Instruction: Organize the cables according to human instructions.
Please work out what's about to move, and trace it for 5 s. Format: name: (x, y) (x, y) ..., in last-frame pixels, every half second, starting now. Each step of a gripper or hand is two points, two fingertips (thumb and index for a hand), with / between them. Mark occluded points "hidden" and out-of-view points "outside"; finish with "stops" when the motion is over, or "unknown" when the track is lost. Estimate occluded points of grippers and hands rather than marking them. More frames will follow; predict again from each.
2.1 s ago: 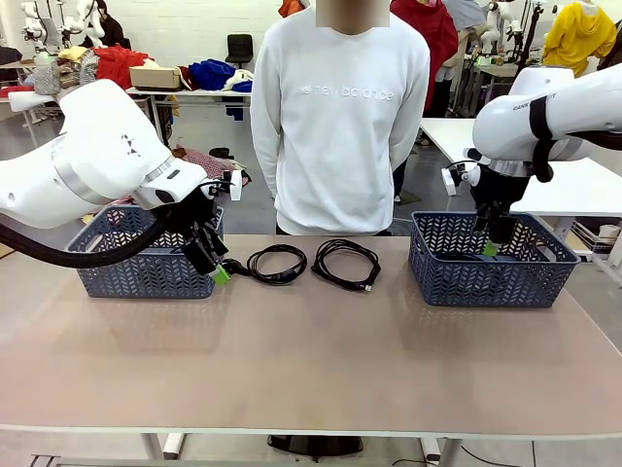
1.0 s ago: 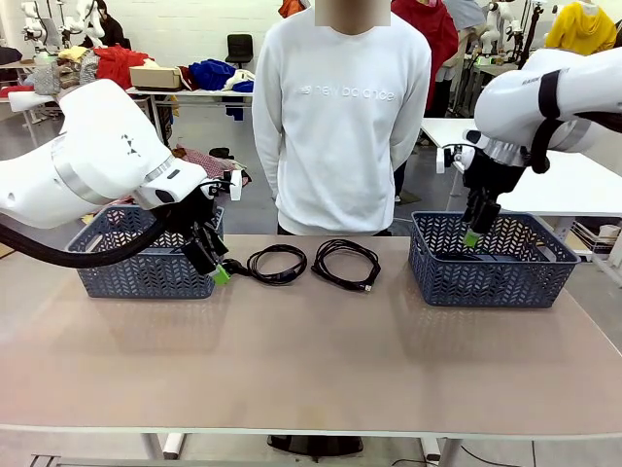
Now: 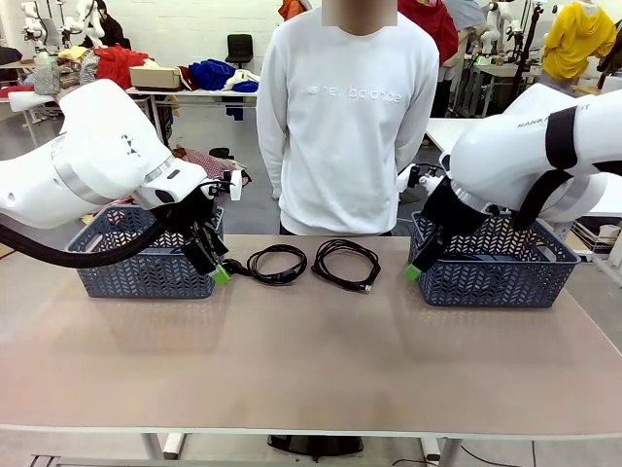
hand on the left: outside outside outside (275, 212)/(268, 220) (192, 187)/(173, 200) (195, 193)/(178, 213) (193, 193)/(176, 214) (192, 198)/(176, 218) stops
robot's left gripper: (225, 281)/(226, 253) (225, 281)/(226, 253) (225, 281)/(226, 253) (225, 281)/(226, 253) (225, 281)/(226, 253) (225, 281)/(226, 253) (225, 281)/(226, 253) (236, 281)/(246, 254) (241, 274)/(253, 250) stops

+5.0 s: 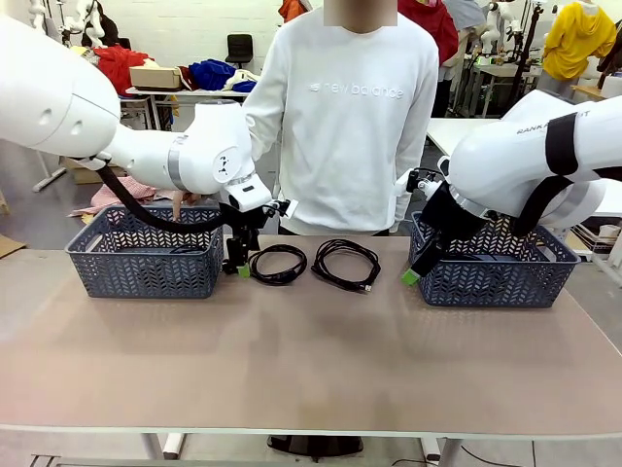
coiled black power cord: (269, 266) (269, 266) (269, 266) (269, 266) (269, 266) (269, 266) (265, 264) (262, 261) (265, 241) (258, 218) (243, 198)
hand on the left: (191, 201)/(177, 221) (191, 203)/(178, 223) (191, 204)/(177, 223) (192, 206)/(177, 223) (193, 209)/(178, 223) (193, 210)/(179, 224) (195, 210)/(181, 224) (212, 184)/(198, 197) (248, 187)/(238, 198) (270, 212)/(262, 222) (277, 231)/(270, 241)
robot's left gripper: (246, 275)/(257, 251) (250, 284)/(262, 260) (258, 283)/(270, 261) (258, 284)/(270, 263) (257, 285)/(268, 266) (259, 285)/(266, 272) (262, 281)/(264, 277) (260, 280)/(262, 276) (266, 254)/(268, 250) (265, 223)/(267, 220) (245, 205)/(248, 202)

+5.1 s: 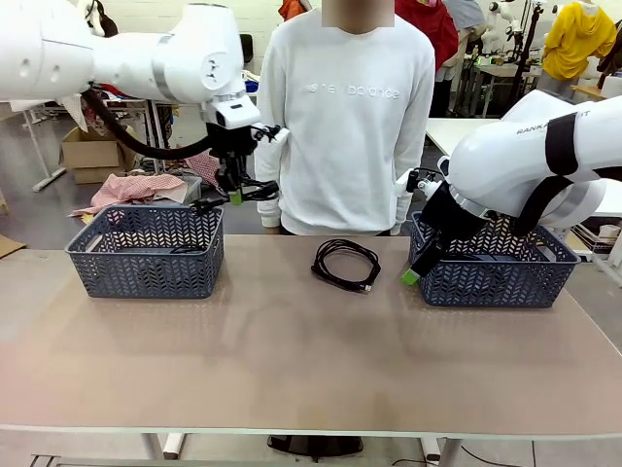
coiled black power cord: (240, 194) (200, 202) (182, 211) (173, 217) (170, 232) (169, 259) stops
robot's left gripper: (237, 203)/(240, 200) (198, 211)/(200, 208) (178, 222)/(180, 219) (168, 229)/(171, 225) (164, 235)/(170, 227) (159, 237)/(170, 221) (154, 238)/(169, 217) (156, 238)/(170, 217) (156, 240)/(171, 218) (191, 237)/(201, 215) (215, 254)/(221, 231)

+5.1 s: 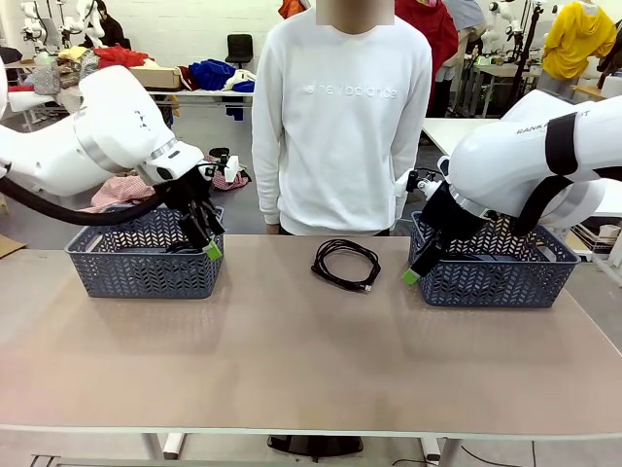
hand on the left: (279, 234)/(274, 245) (280, 234)/(275, 245) (281, 234)/(276, 245) (279, 235)/(274, 246) (274, 236)/(269, 247) (266, 238)/(261, 249) (262, 239)/(256, 250) (266, 237)/(261, 248) (277, 236)/(272, 247) (282, 236)/(277, 247) (282, 236)/(277, 247)
hand on the right: outside outside outside outside (401, 213)/(409, 220) outside outside outside (465, 198)/(481, 217) stops
robot's left gripper: (217, 258)/(222, 234) (223, 274)/(223, 247) stops
robot's right gripper: (422, 260)/(407, 281) (422, 260)/(407, 281) (422, 260)/(407, 281) (422, 260)/(407, 281) (422, 260)/(407, 281) (422, 260)/(407, 281) (422, 260)/(407, 281) (421, 260)/(406, 282) (391, 250)/(372, 269) (363, 250)/(343, 268) (358, 251)/(338, 268)

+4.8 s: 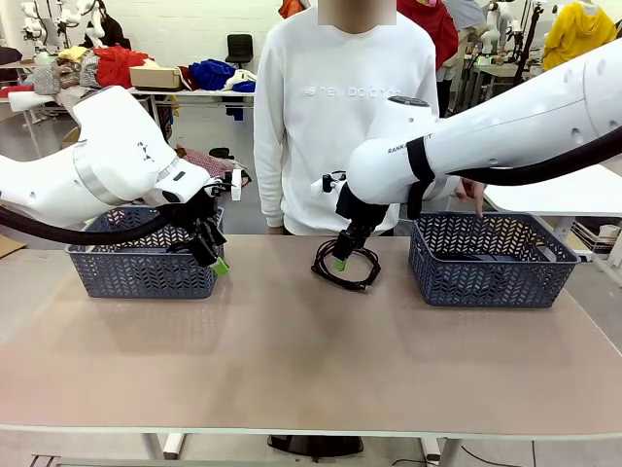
coiled black USB cable: (346, 266) (346, 266) (346, 266) (346, 266) (346, 266) (346, 266) (346, 266) (346, 267) (345, 268) (341, 258) (343, 235)
hand on the right: (463, 199)/(480, 217) (457, 200)/(474, 218) (452, 200)/(469, 218) (454, 200)/(470, 218) (455, 201)/(471, 219) (456, 202)/(473, 220) (456, 202)/(474, 219) (455, 201)/(472, 218) (454, 200)/(471, 217) outside (395, 210)/(398, 217)
robot's right gripper: (358, 250)/(338, 268) (358, 250)/(338, 268) (357, 255)/(338, 273) (350, 264)/(334, 283) (345, 269)/(330, 289) (345, 271)/(330, 291) (343, 275)/(329, 293) (341, 282)/(333, 291) (337, 285)/(336, 287) (336, 283)/(335, 285) (339, 252)/(337, 255)

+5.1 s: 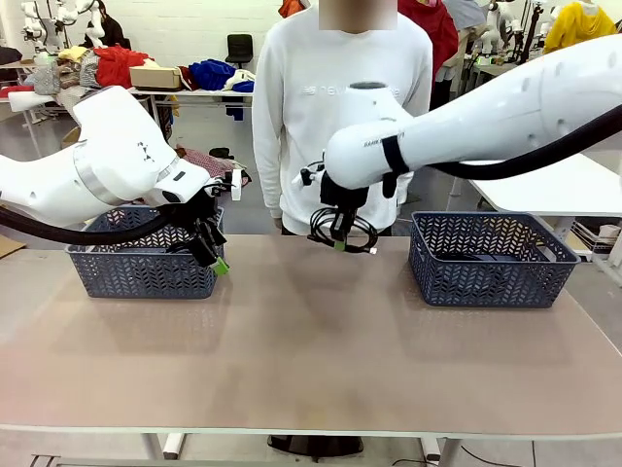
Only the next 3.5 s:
coiled black USB cable: (343, 231) (378, 207) (425, 202) (465, 208) (474, 220) (477, 226) (475, 258) (474, 265)
robot's right gripper: (343, 245)/(342, 248) (385, 222)/(385, 225) (432, 218)/(432, 221) (468, 224)/(468, 227) (482, 234)/(482, 237) (484, 237)/(484, 245) (485, 229)/(485, 248) (485, 225)/(485, 248)

